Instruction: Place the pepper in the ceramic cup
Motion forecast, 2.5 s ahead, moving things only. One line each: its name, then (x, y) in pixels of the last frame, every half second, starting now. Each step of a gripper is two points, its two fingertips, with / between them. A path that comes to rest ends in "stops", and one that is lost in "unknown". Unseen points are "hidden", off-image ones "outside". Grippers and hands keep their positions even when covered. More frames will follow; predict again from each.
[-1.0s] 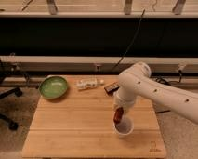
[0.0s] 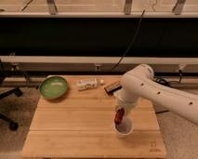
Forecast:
dark red pepper: (119, 116) (120, 116) (121, 117) (125, 119) (125, 121) (123, 122)
robot's right gripper: (120, 115)/(118, 114) (120, 115)/(118, 114) (123, 116)/(117, 113) (128, 119)/(121, 116) (134, 124)/(117, 116) (136, 125)/(113, 114)

